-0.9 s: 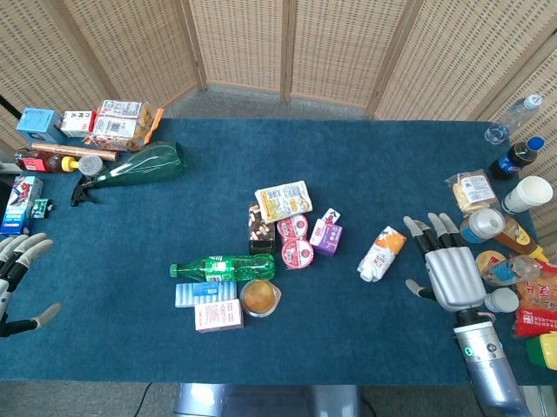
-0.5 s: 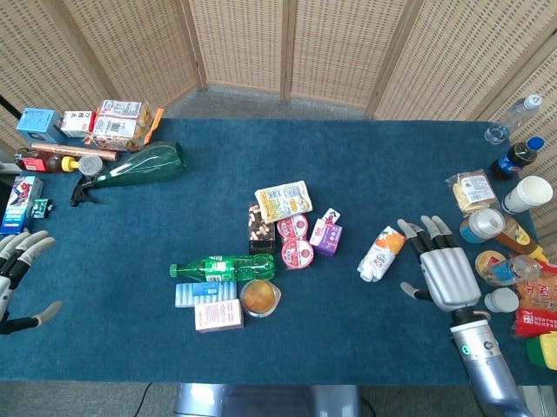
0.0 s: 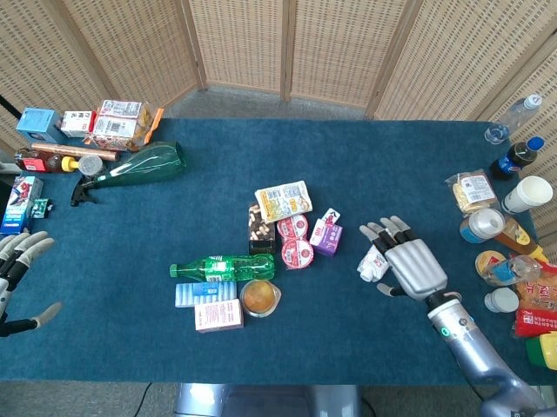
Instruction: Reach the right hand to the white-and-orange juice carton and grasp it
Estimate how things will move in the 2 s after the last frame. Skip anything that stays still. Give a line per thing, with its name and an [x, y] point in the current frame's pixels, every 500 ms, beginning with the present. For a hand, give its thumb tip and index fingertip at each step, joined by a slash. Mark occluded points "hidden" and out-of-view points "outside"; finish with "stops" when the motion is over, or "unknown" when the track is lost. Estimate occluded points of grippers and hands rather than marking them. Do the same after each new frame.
left robot hand: [61, 304]/[54, 241] [57, 306]/[49, 242] [55, 308]/[46, 244] stops
right robot hand: [379, 286]/[361, 228] [373, 287]/[345, 235] [381, 286]/[350, 238] [381, 285]/[361, 250] [374, 279]/[365, 249]

